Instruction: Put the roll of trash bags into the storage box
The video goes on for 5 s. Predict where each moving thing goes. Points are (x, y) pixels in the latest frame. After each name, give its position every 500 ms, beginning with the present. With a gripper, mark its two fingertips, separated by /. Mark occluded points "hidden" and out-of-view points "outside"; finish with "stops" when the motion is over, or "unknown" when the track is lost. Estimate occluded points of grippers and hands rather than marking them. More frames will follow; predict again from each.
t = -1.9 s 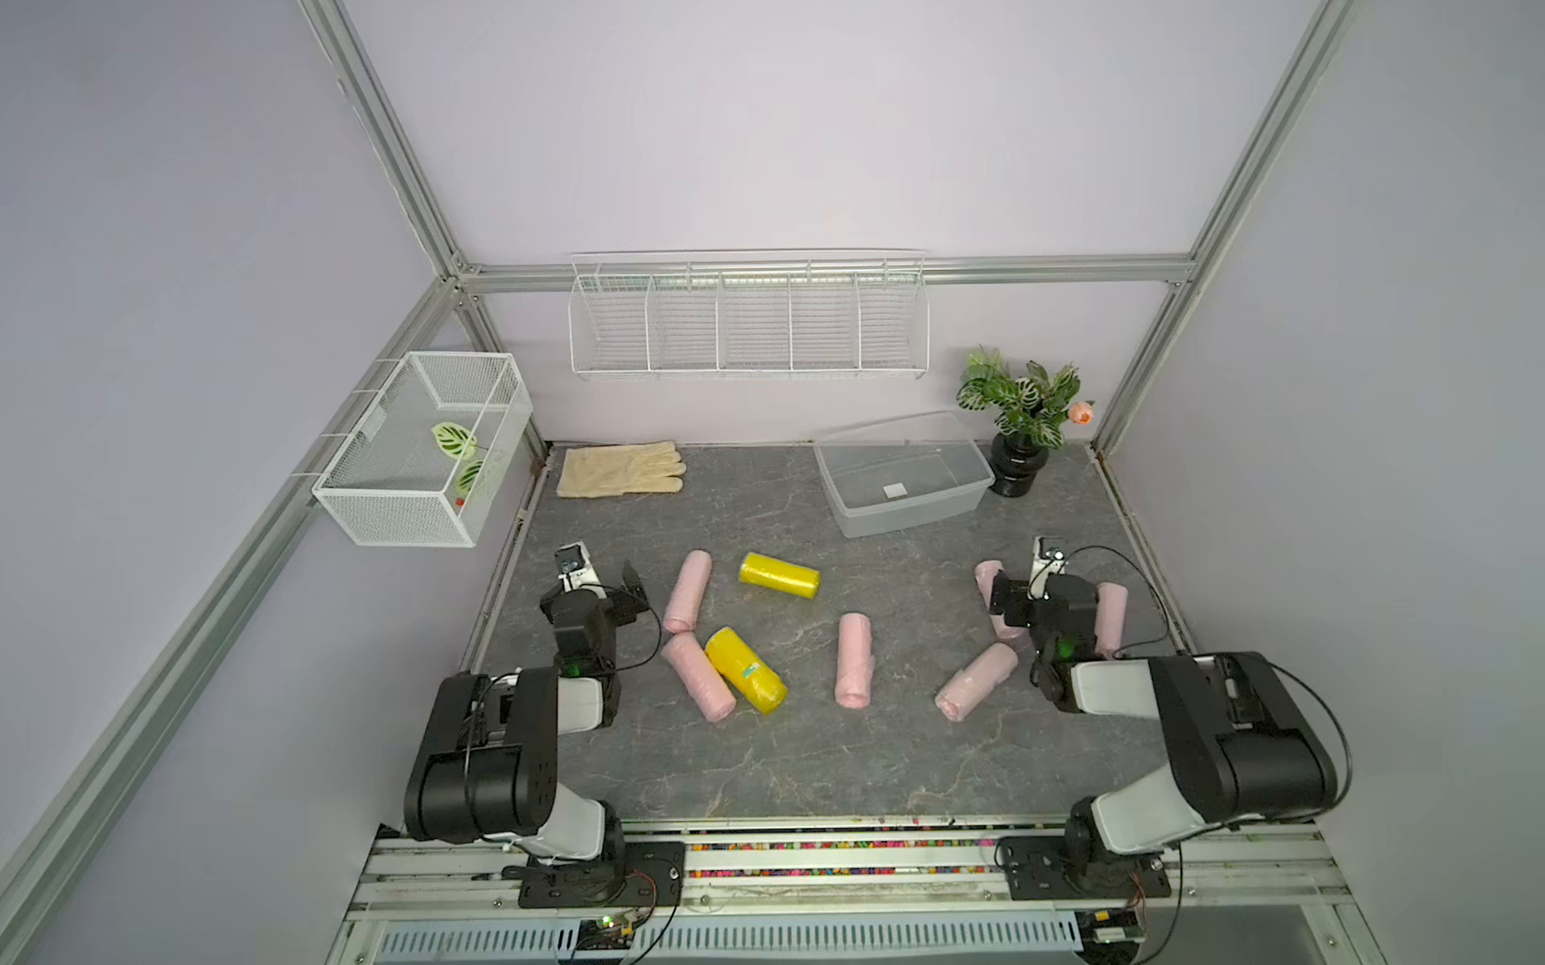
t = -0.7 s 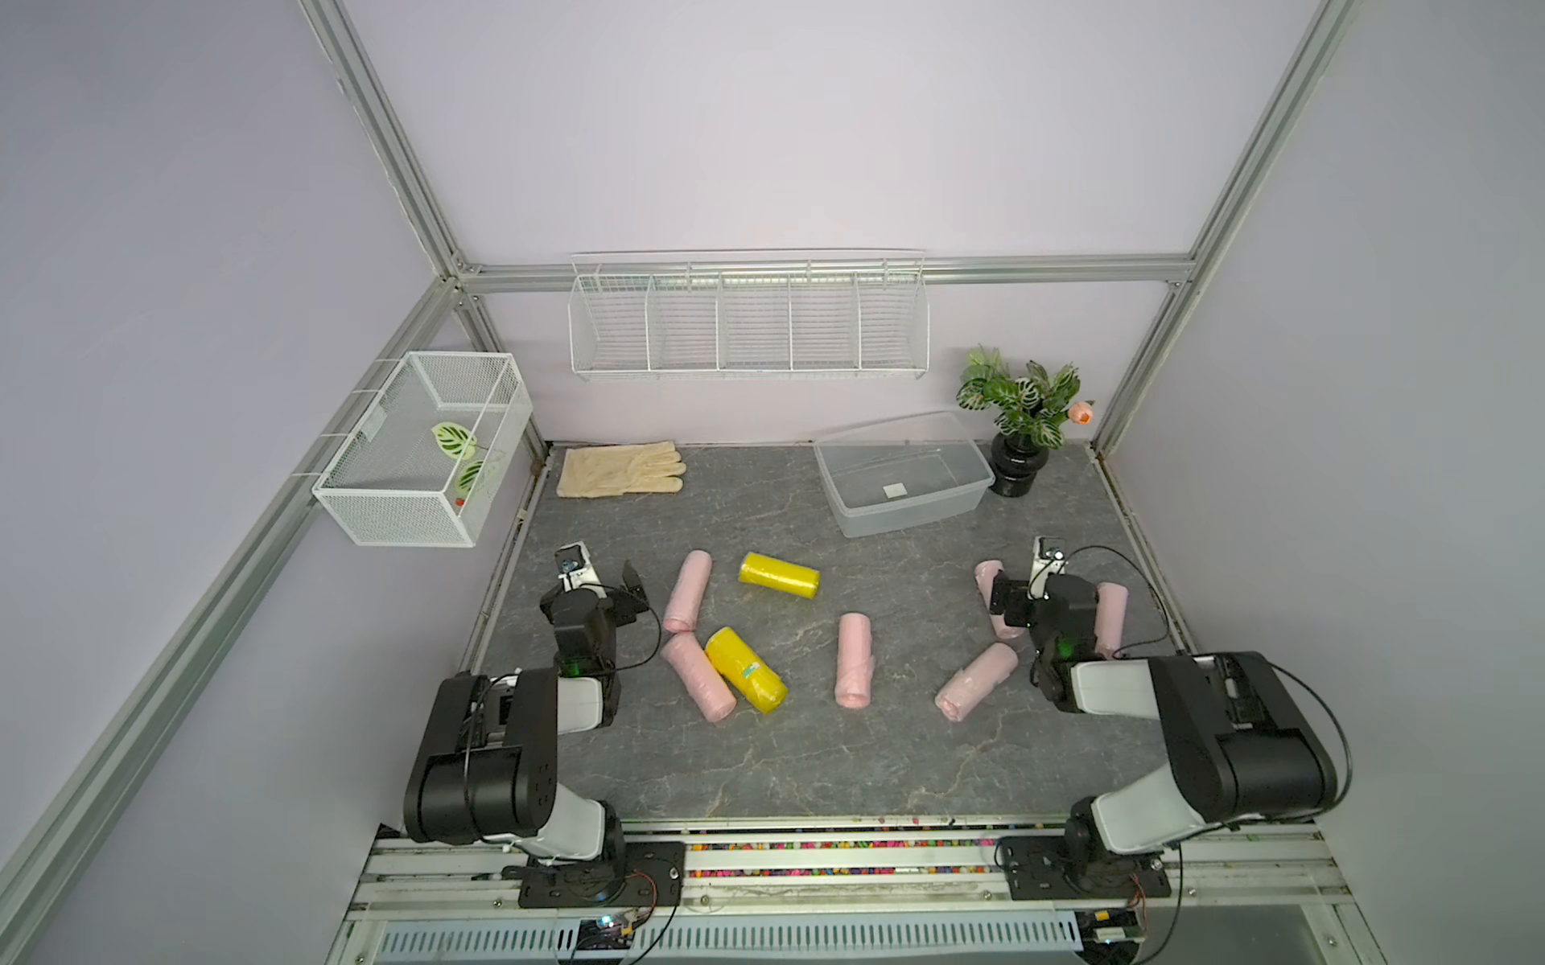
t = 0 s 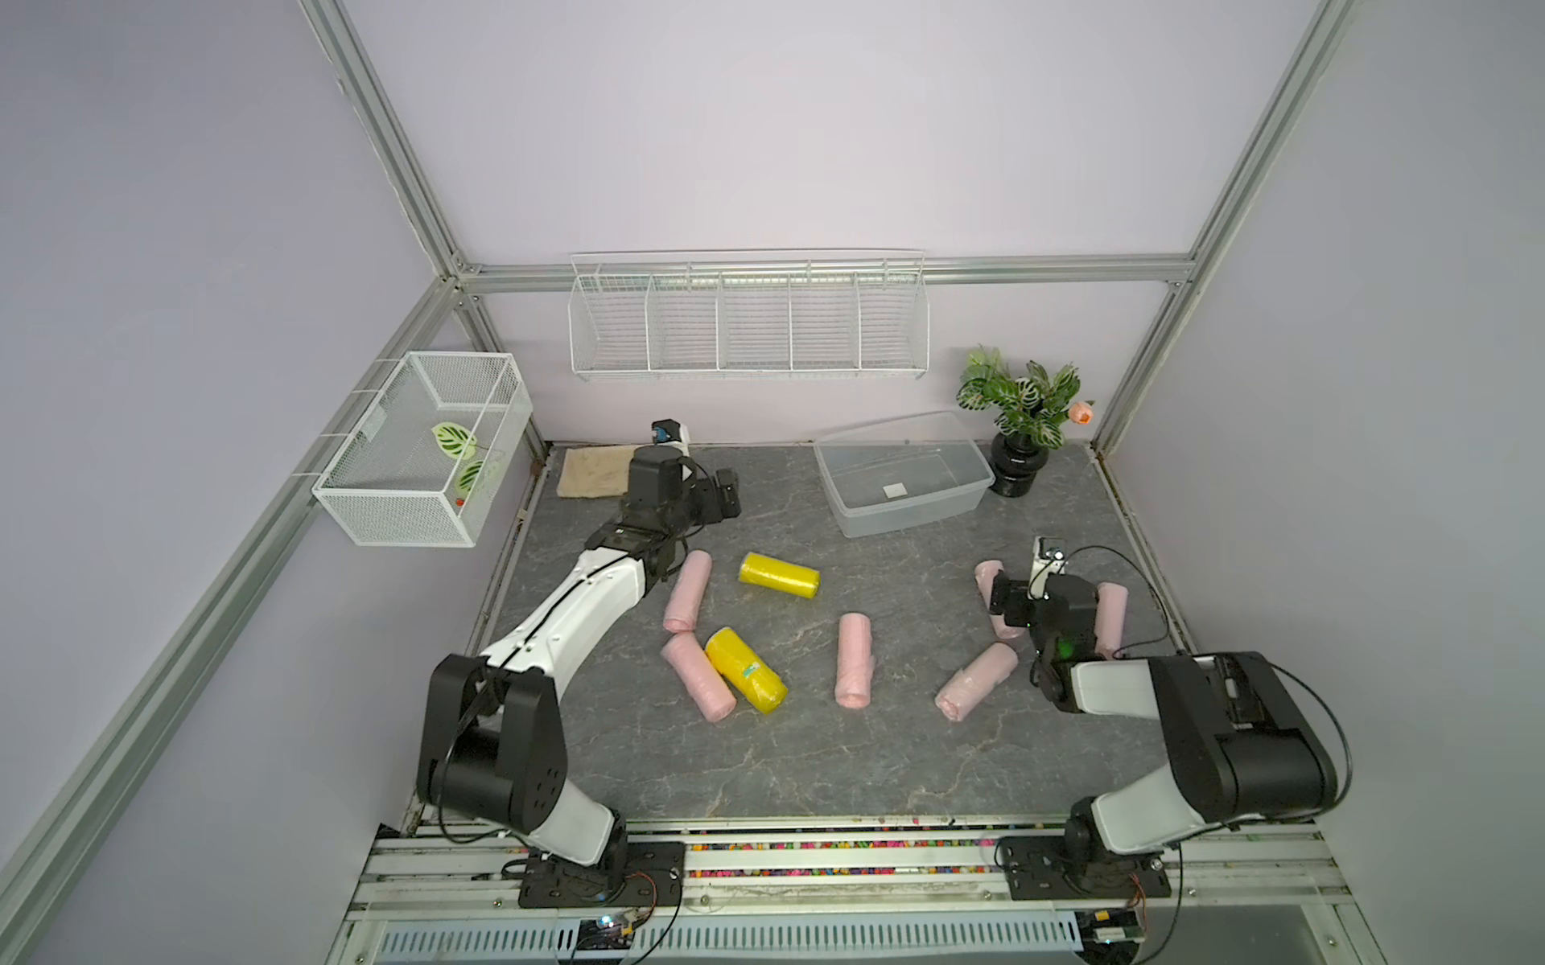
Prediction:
clear plastic storage box: (903, 475) (903, 475) (903, 475) (903, 475) (903, 473) (897, 478) (890, 484) (883, 491) (870, 499) (847, 504) (833, 504)
robot's left gripper: (680, 486)/(734, 478) (765, 473)/(810, 467) (804, 481)/(844, 474) (814, 491)/(853, 487) (813, 493)/(849, 491) (803, 497)/(833, 498) (813, 496)/(831, 496) (797, 506)/(813, 507) (781, 515)/(798, 515) (749, 518)/(765, 517) (732, 524)/(748, 522)
robot's right gripper: (1000, 573)/(1058, 577) (986, 535)/(1044, 532) (975, 566)/(1030, 561) (970, 584)/(1023, 579) (966, 588)/(1018, 583) (966, 592)/(1017, 586) (966, 592)/(1018, 586) (923, 596)/(970, 576) (835, 621)/(865, 579) (813, 627)/(837, 581) (798, 626)/(816, 575)

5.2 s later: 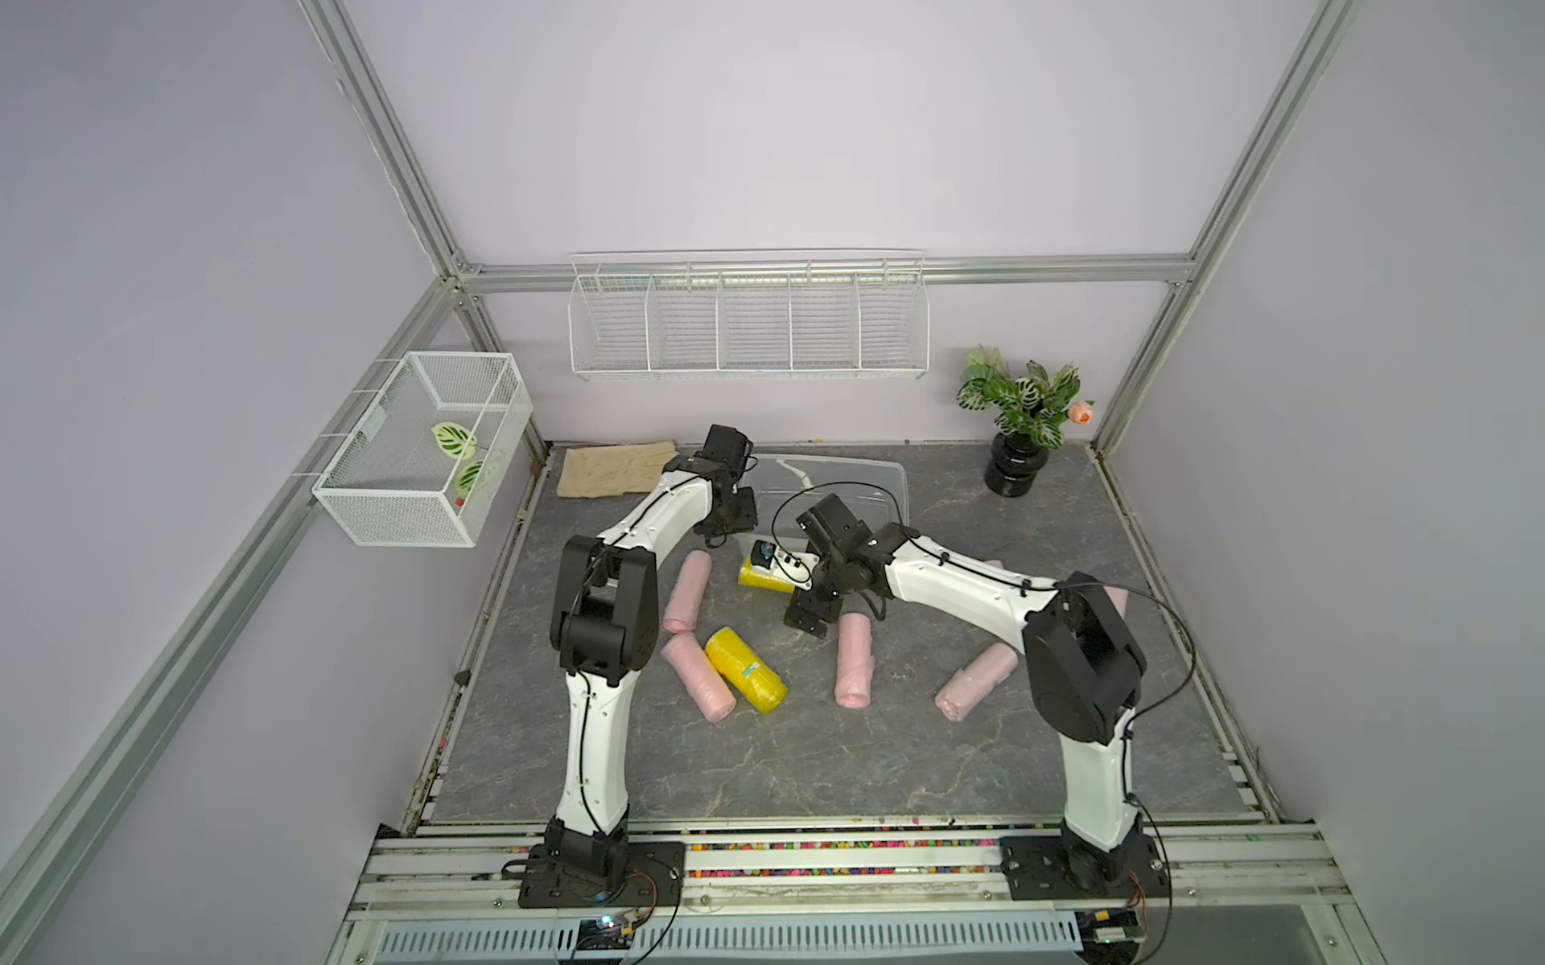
yellow trash bag roll: (777, 579) (777, 579) (777, 579) (777, 579) (777, 581) (774, 582) (773, 585) (775, 589) (796, 584) (830, 550) (854, 516)
robot's left gripper: (727, 527)/(747, 524) (713, 526)/(749, 518) (707, 526)/(745, 516) (702, 529)/(740, 519) (701, 530)/(739, 520) (701, 531)/(739, 520) (701, 531)/(739, 521) (701, 512)/(739, 503) (714, 494)/(749, 489) (738, 499)/(753, 497) (737, 522)/(749, 520)
robot's right gripper: (787, 623)/(804, 571) (783, 616)/(800, 564) (779, 611)/(796, 561) (778, 606)/(793, 561) (784, 613)/(796, 575) (774, 606)/(786, 571) (774, 598)/(784, 574) (776, 604)/(785, 582) (793, 601)/(804, 581) (840, 570)/(856, 554) (850, 525)/(871, 515)

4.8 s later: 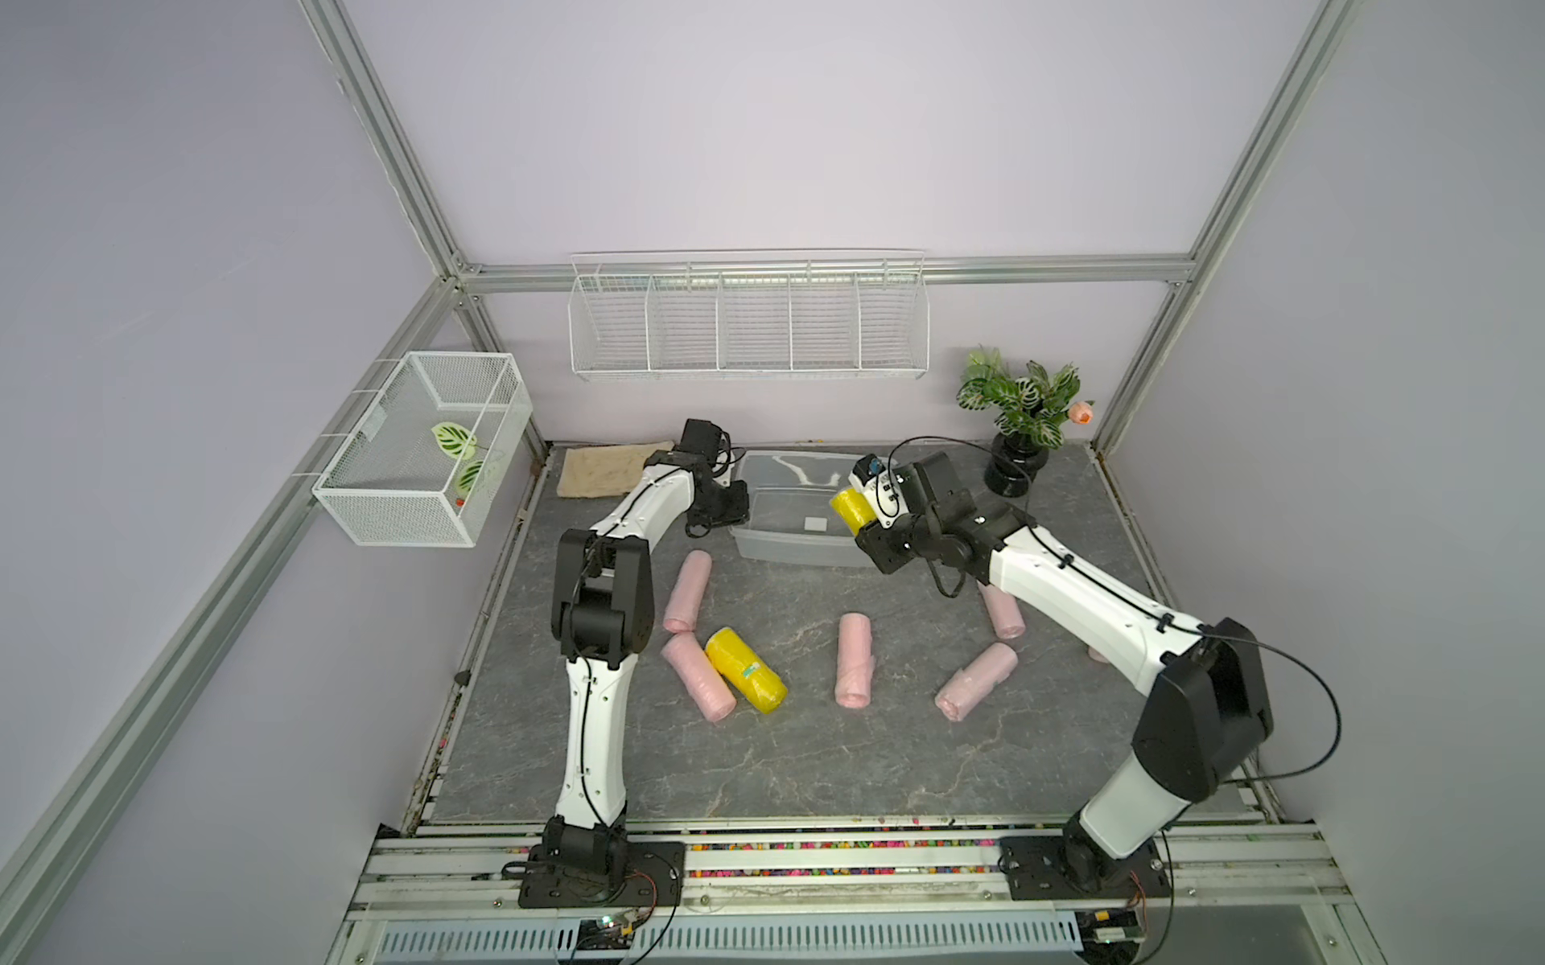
yellow trash bag roll: (862, 521) (843, 509) (825, 508) (812, 520) (793, 525) (776, 540) (768, 549) stops
robot's left gripper: (738, 519)/(751, 517) (742, 530)/(753, 529) (744, 544)/(756, 542) (743, 560)/(759, 556) (731, 540)/(763, 533) (699, 521)/(733, 510) (700, 533)/(733, 522) (700, 534)/(733, 523) (699, 537)/(732, 525) (702, 547)/(735, 535) (717, 534)/(749, 525)
robot's right gripper: (858, 541)/(878, 529) (835, 515)/(856, 509) (812, 512)/(833, 508) (798, 527)/(818, 526) (784, 529)/(803, 530) (762, 549)/(781, 551) (753, 556)/(776, 559) (750, 562)/(783, 563) (751, 551)/(786, 551) (774, 541)/(810, 540) (839, 580)/(881, 569)

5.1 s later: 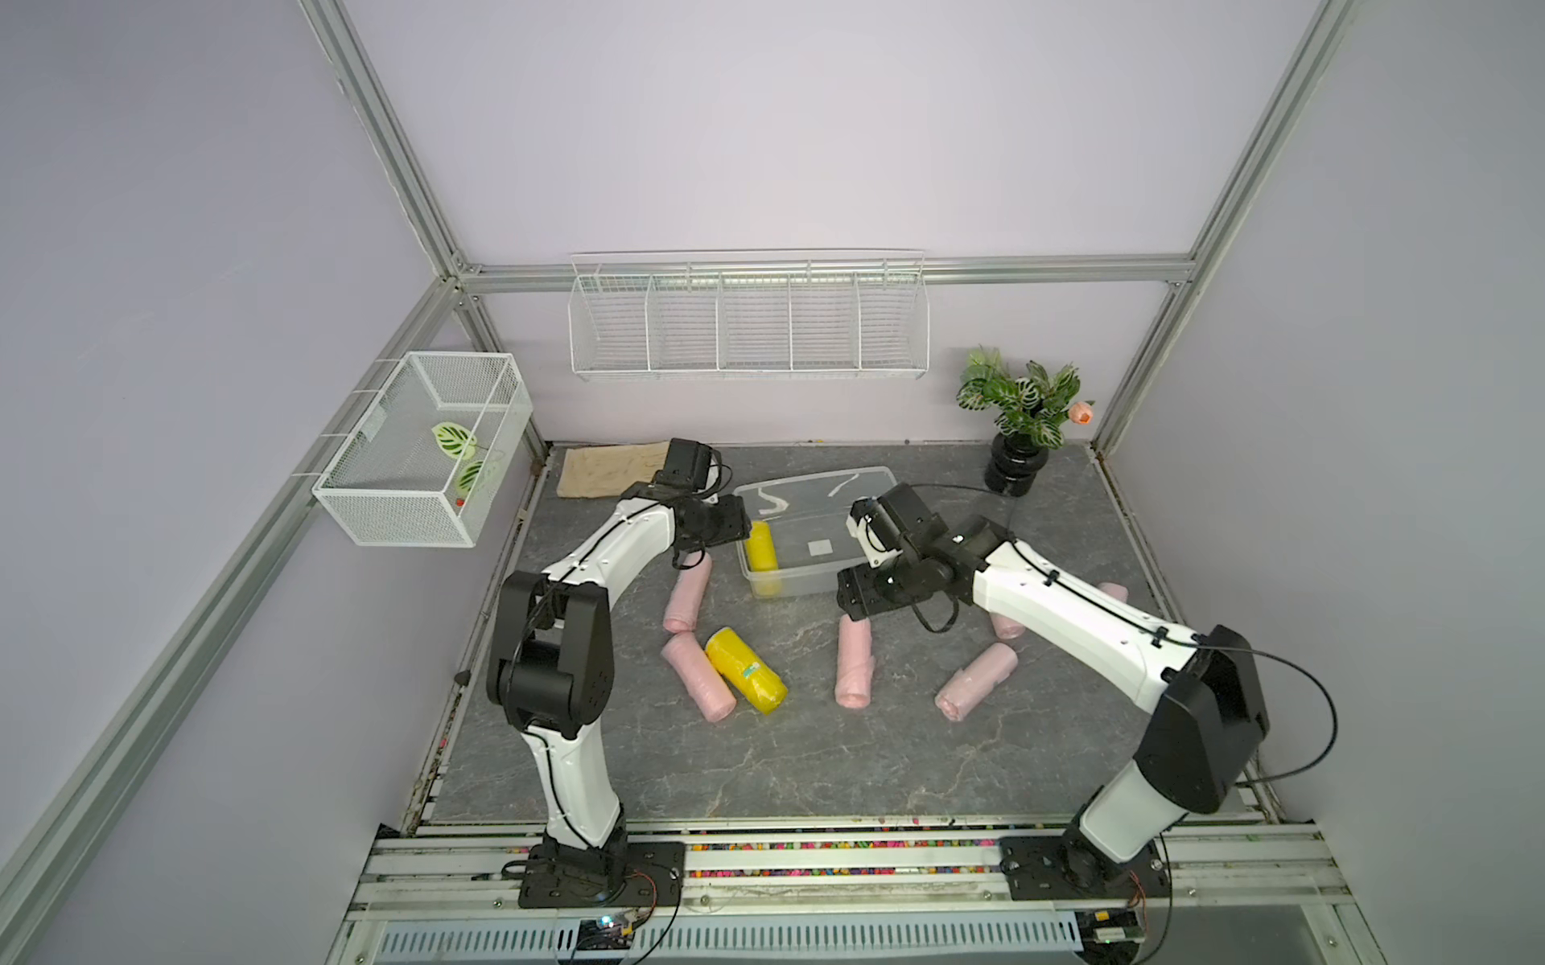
yellow trash bag roll: (746, 668) (746, 668) (746, 668) (747, 668) (751, 666) (753, 663) (753, 663) (755, 662) (777, 640) (802, 557) (792, 525)
robot's left gripper: (718, 535)/(751, 527) (733, 551)/(764, 545) (724, 544)/(757, 536) (714, 548)/(747, 539) (705, 554)/(738, 544) (702, 561)/(735, 550) (697, 557)/(731, 545) (691, 555)/(725, 543) (690, 557)/(724, 544) (698, 552)/(731, 539) (711, 562)/(742, 549)
robot's right gripper: (840, 601)/(883, 589) (786, 665)/(824, 640) (746, 680)/(778, 649) (741, 685)/(771, 654) (751, 680)/(778, 649) (753, 685)/(774, 650) (749, 680)/(766, 647) (753, 678)/(766, 654) (780, 663)/(794, 643) (794, 556)/(814, 547) (779, 532)/(799, 531)

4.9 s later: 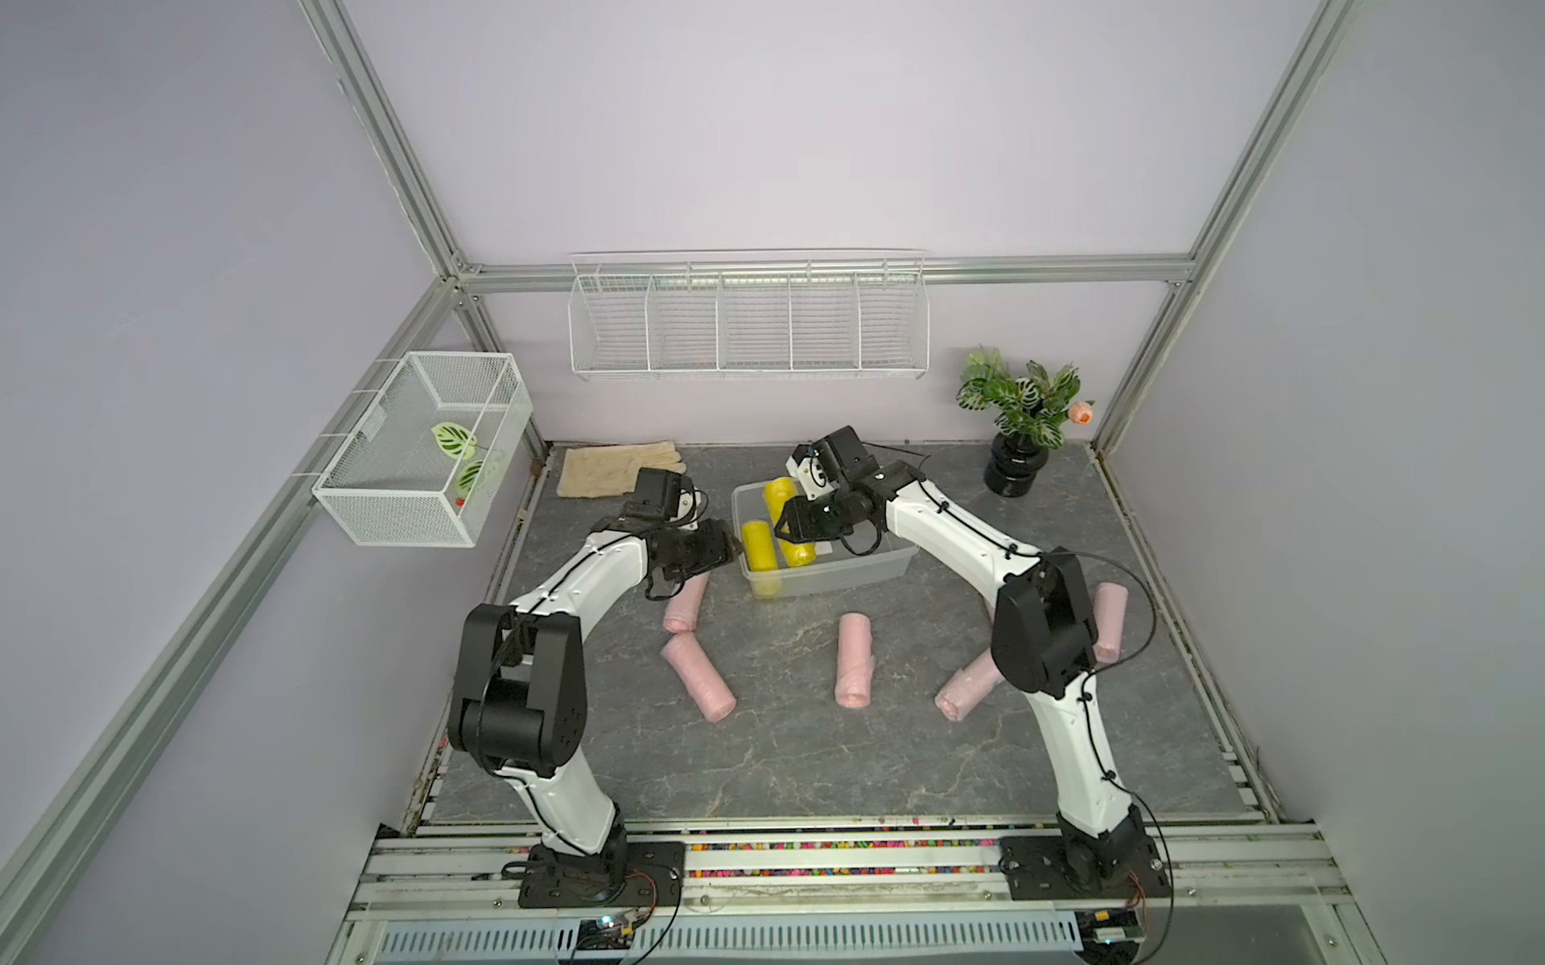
yellow trash bag roll: (792, 524) (797, 535) (798, 543) (793, 548) stops

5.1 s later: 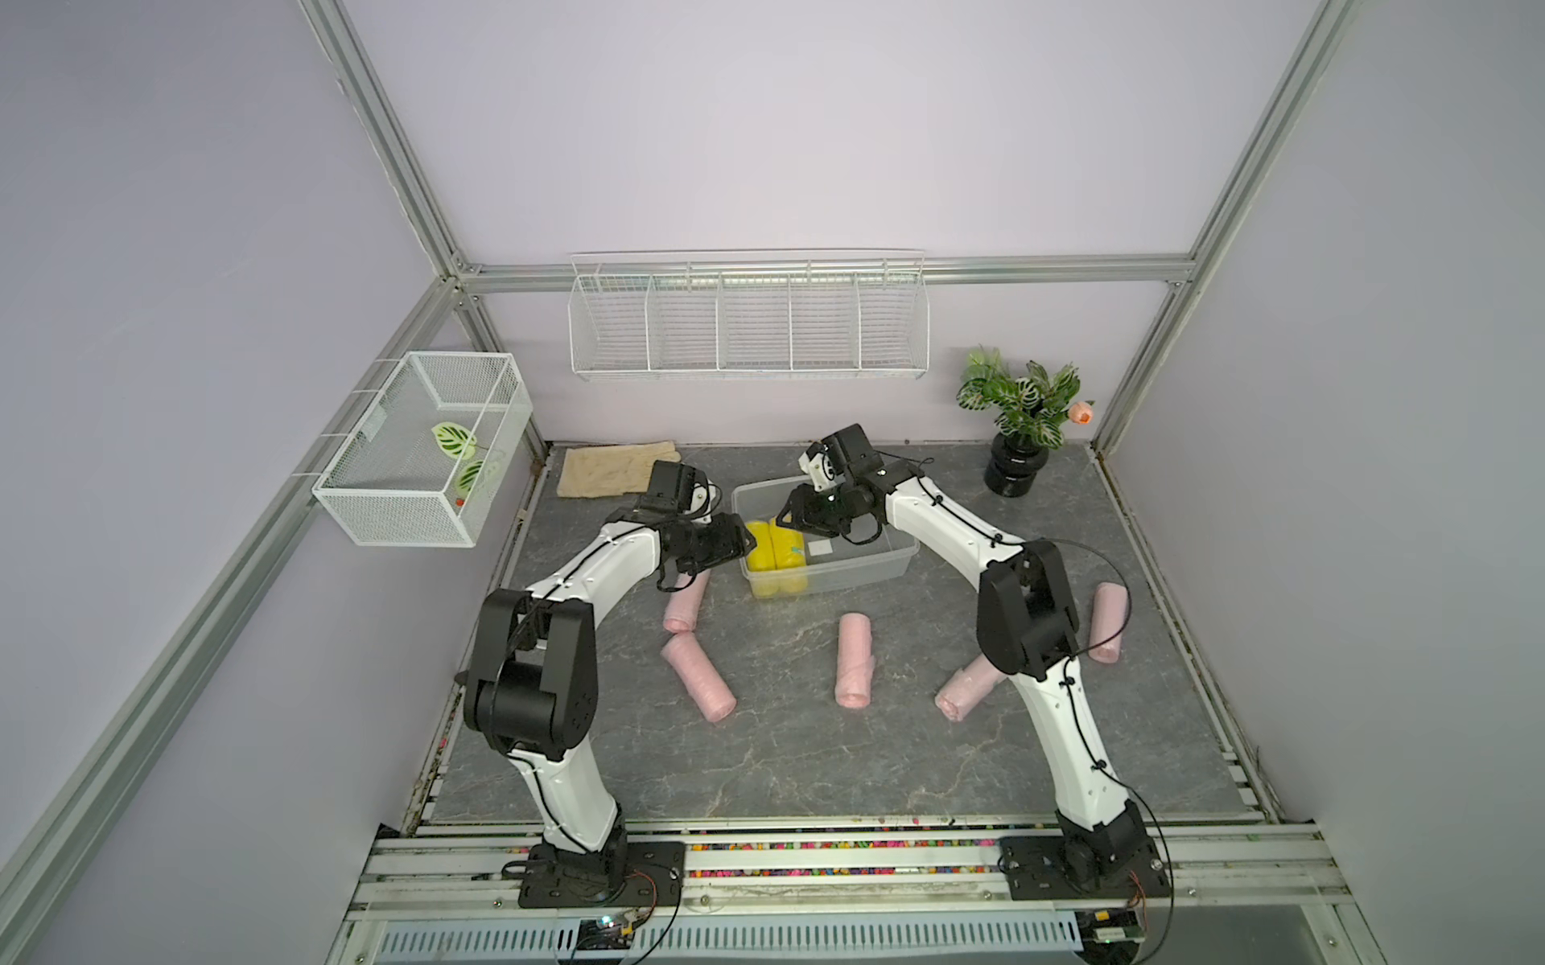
pink trash bag roll: hidden hidden (999, 601) (999, 601) (999, 601) (999, 601) (999, 601) (999, 601) (999, 546) (952, 498) (869, 482)
robot's right gripper: (777, 522)/(796, 526) (822, 507)/(855, 507) (914, 577)/(960, 582) (984, 571)/(1032, 577) (985, 598)/(1026, 595) (983, 604)/(1019, 600) (985, 606)/(1014, 603) (987, 605)/(1011, 603) (988, 556)/(1013, 555) (941, 497)/(962, 499) (841, 492)/(861, 494)

